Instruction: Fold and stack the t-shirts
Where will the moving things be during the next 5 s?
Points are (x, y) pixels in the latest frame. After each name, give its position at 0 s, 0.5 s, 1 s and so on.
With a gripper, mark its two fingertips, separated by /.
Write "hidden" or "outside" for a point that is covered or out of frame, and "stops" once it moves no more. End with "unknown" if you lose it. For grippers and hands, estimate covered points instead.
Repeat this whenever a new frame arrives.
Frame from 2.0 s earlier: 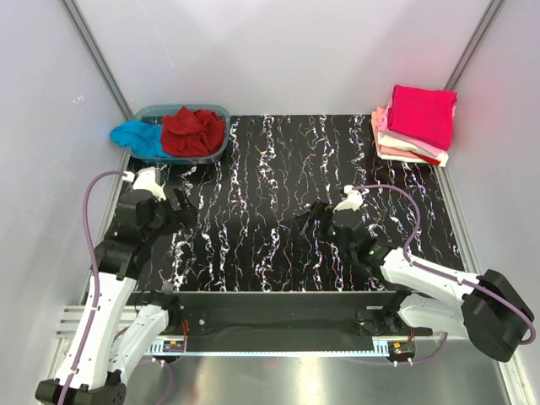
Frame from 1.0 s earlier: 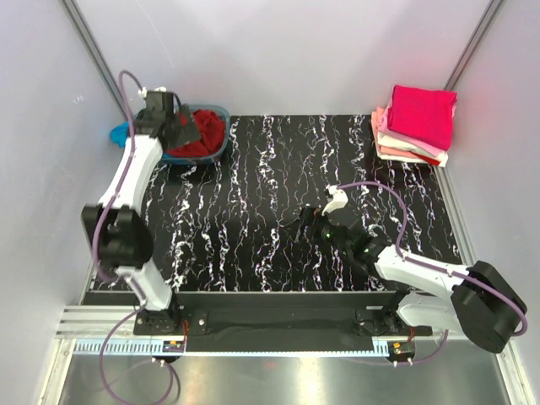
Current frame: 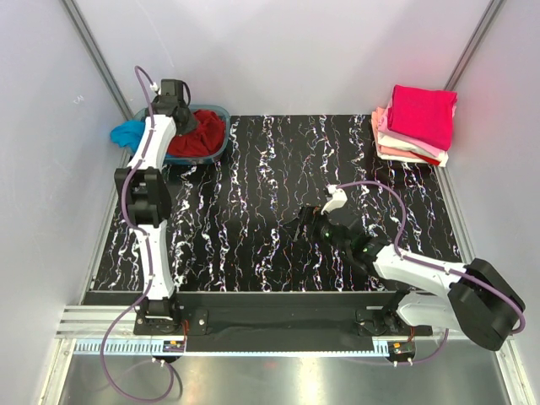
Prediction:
dark red t-shirt: (192, 132) (198, 103) (226, 134) (276, 277) (278, 280) (278, 280) (278, 280) (278, 280) (280, 280) (283, 276) (292, 245)
robot's left gripper: (190, 130)/(191, 129) (198, 71)/(198, 71) (95, 69)/(121, 84) (190, 235)/(212, 222) (196, 250)/(219, 238) (221, 281)/(236, 277) (227, 278)/(243, 277) (234, 274)/(234, 274) (233, 247)/(233, 247) (220, 246)/(220, 246) (188, 192)/(188, 192)
robot's right gripper: (285, 226)/(307, 225) (287, 225)/(309, 225) (293, 222)/(314, 223) (342, 229)/(360, 244) (337, 253)/(363, 268) (333, 269)/(362, 281) (334, 272)/(362, 283) (332, 275)/(360, 285) (308, 298)/(336, 299) (317, 288)/(317, 288) (359, 205)/(359, 205)

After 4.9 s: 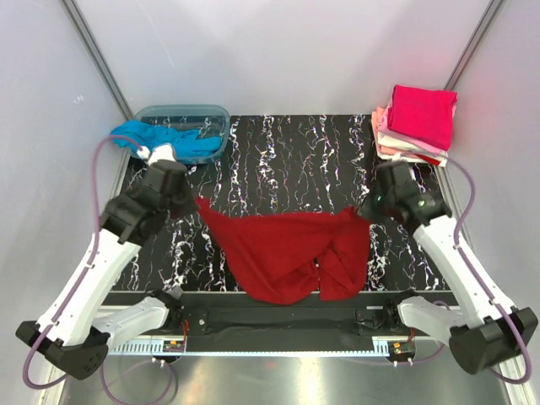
dark red t-shirt: (293, 251) (288, 203) (246, 198) (242, 248) (283, 256) (291, 256) stops
robot's left gripper: (192, 202)/(192, 202) (169, 150)/(169, 150) (94, 159)/(94, 159) (39, 147)/(39, 147) (195, 120)/(214, 123) (184, 156)/(210, 154) (196, 208)/(216, 204) (204, 230)/(218, 226) (216, 230)/(224, 228) stops
robot's right gripper: (356, 214)/(356, 214) (374, 162)/(374, 162) (396, 178)/(396, 178) (435, 152)/(435, 152) (356, 171)/(377, 188) (363, 158)/(386, 175) (319, 186)/(342, 196) (327, 179)/(340, 182) (332, 187)/(343, 188) (341, 182)/(342, 182) (345, 152)/(361, 157)

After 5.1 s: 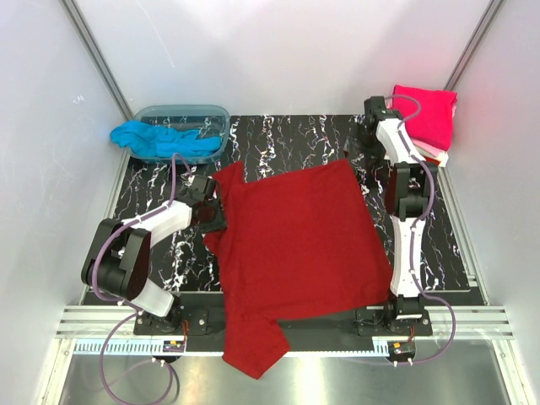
dark red t-shirt: (292, 256) (292, 256) (292, 256) (292, 251) (293, 241) (294, 239) stops
robot's left gripper: (217, 229)/(226, 227) (192, 225)/(210, 218) (201, 242)/(212, 238) (197, 225)/(197, 225) (184, 198)/(194, 196) (184, 218)/(200, 213) (203, 259)/(215, 252) (211, 253)/(211, 253) (184, 241)/(196, 237) (186, 226)/(208, 219) (228, 158)/(245, 154)
robot's right gripper: (347, 158)/(368, 165) (329, 166)/(353, 173) (308, 191)/(331, 197) (308, 185)/(330, 191) (331, 177)/(351, 187) (331, 176)/(353, 185) (317, 212)/(341, 219) (313, 213)/(337, 219) (320, 211)/(343, 220) (322, 200)/(345, 209) (310, 178)/(331, 187)

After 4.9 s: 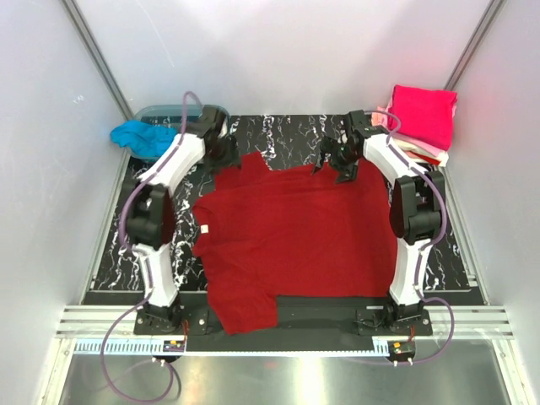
dark red t-shirt: (292, 236) (292, 236) (292, 234) (291, 231) (291, 231) (291, 231) (291, 231) (291, 231) (293, 226) (293, 208) (293, 200)
robot's left gripper: (220, 173)/(239, 169) (240, 162)/(256, 159) (259, 151)/(273, 146) (253, 126)/(270, 115) (219, 134)/(247, 126) (202, 291)/(232, 287) (215, 319)/(238, 317) (223, 323)/(232, 322) (228, 291)/(228, 291) (234, 211)/(234, 211) (227, 194)/(227, 194)
robot's right gripper: (312, 174)/(334, 183) (306, 204)/(326, 213) (304, 202)/(321, 209) (306, 198)/(322, 204) (307, 195)/(324, 202) (308, 197)/(325, 204) (309, 198)/(326, 206) (310, 198)/(327, 206) (352, 228)/(376, 245) (359, 249)/(387, 266) (359, 250)/(384, 269)

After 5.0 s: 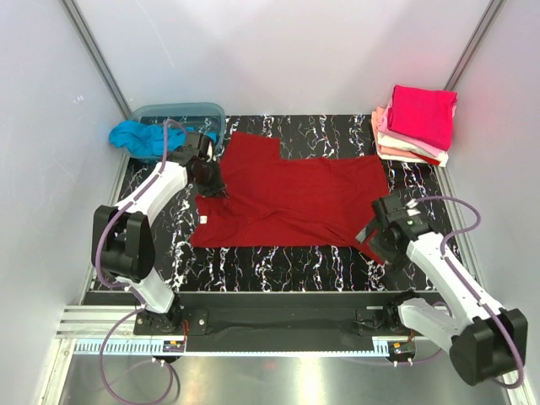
robot's left gripper: (226, 196)/(226, 196) (223, 205)/(223, 205) (222, 205)/(222, 205) (221, 207)/(221, 207) (215, 208)/(215, 208) (210, 232)/(210, 232) (209, 207)/(209, 207) (210, 195)/(210, 195) (212, 188)/(214, 188) (189, 187)/(218, 181) (205, 237)/(231, 230)
robot's right gripper: (363, 245)/(386, 265) (377, 241)/(389, 254) (380, 249)/(388, 260) (382, 251)/(382, 251) (381, 254)/(381, 255) (383, 250)/(383, 250) (384, 237)/(384, 237) (390, 230)/(391, 230) (384, 215)/(393, 230) (393, 190)/(407, 214) (373, 219)/(385, 231)

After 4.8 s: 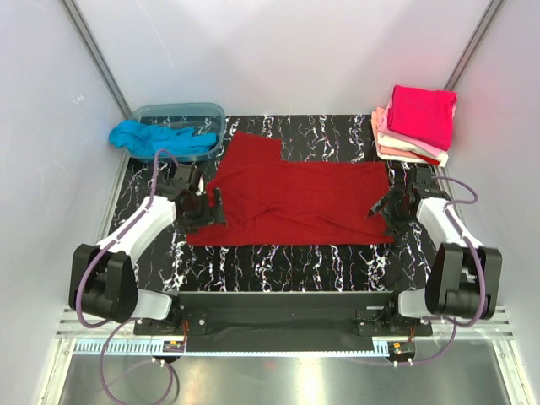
robot's left gripper: (198, 231)/(225, 224) (214, 244)/(238, 238) (218, 239)/(239, 234) (218, 239)/(239, 233) (218, 239)/(239, 233) (218, 239)/(239, 234) (198, 218)/(226, 209) (184, 251)/(210, 237) (190, 247)/(204, 239) (194, 233)/(194, 233) (191, 238)/(191, 238)
robot's right gripper: (369, 216)/(383, 232) (377, 211)/(388, 221) (378, 216)/(388, 225) (379, 220)/(383, 223) (383, 214)/(383, 214) (377, 201)/(394, 216) (393, 186)/(413, 207) (373, 232)/(388, 252) (379, 239)/(379, 239) (383, 235)/(383, 235) (390, 242)/(390, 242)

